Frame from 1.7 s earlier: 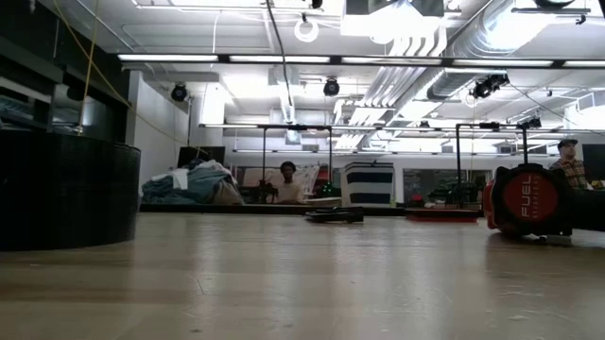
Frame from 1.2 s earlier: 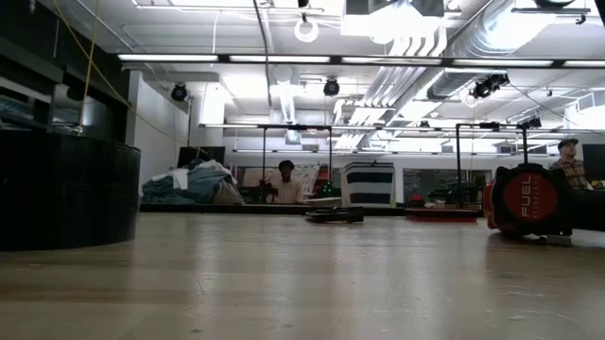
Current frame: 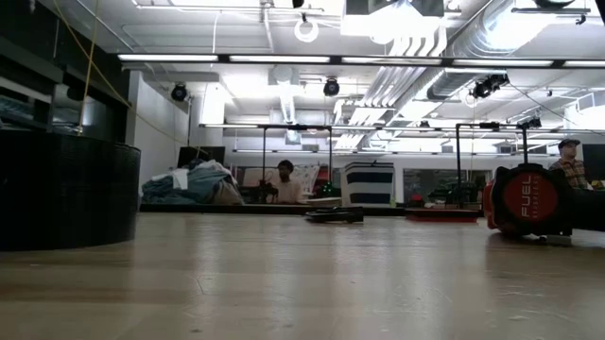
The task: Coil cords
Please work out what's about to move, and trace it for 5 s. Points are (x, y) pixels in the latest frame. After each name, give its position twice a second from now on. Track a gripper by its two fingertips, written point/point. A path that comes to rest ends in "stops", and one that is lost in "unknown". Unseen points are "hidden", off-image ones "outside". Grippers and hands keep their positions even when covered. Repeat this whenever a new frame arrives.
black cord: hidden hidden (235, 11) (234, 9) (241, 15) hidden hidden hidden hidden (204, 3) (233, 8)

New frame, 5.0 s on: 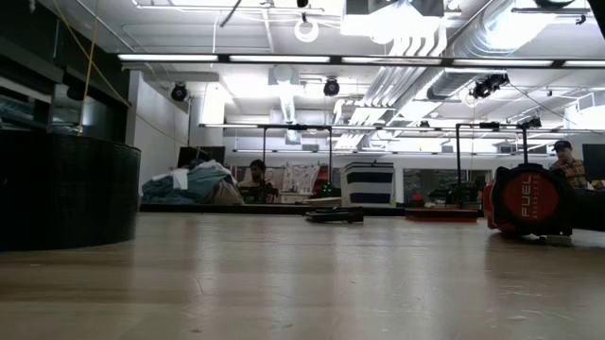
black cord: (233, 8) (241, 12) (281, 4) (302, 18) (302, 22) (285, 12) (279, 11) (286, 5) stops

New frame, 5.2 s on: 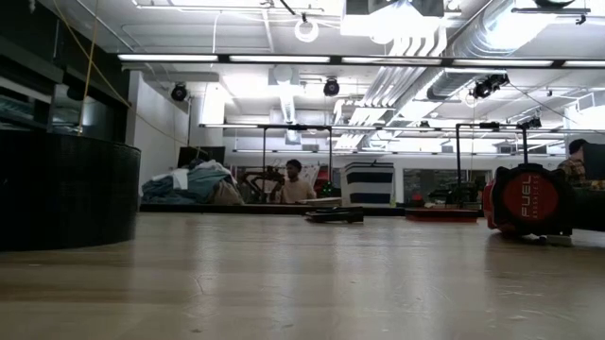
black cord: (286, 6) (283, 8) (280, 10) (280, 10) (281, 10) (282, 9) (281, 10) (279, 11) (279, 12) stops

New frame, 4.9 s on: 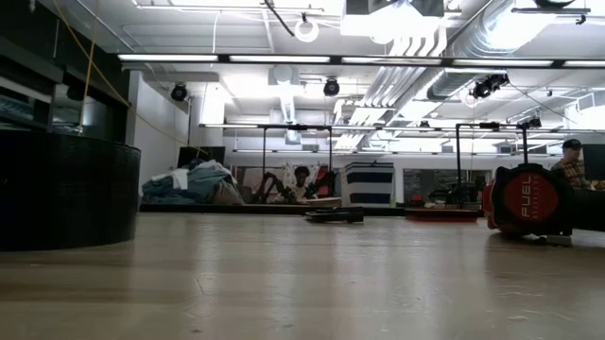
black cord: (277, 16) (278, 17) (277, 18) (276, 19) (275, 20) (275, 21) (281, 15) (293, 6) (299, 4) (299, 4) (294, 7)
robot's right gripper: outside outside outside outside outside outside outside/(293, 3) outside outside outside outside

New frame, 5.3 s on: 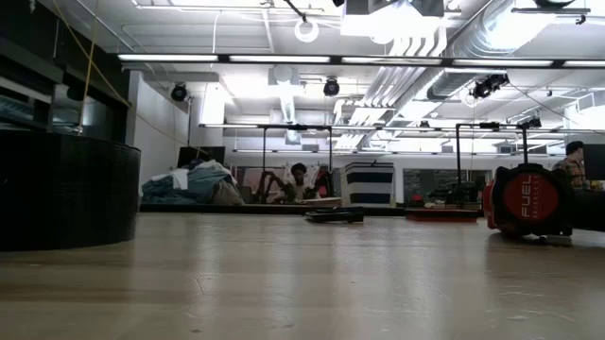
robot's right gripper: outside outside/(281, 2) outside outside outside outside outside outside outside outside outside

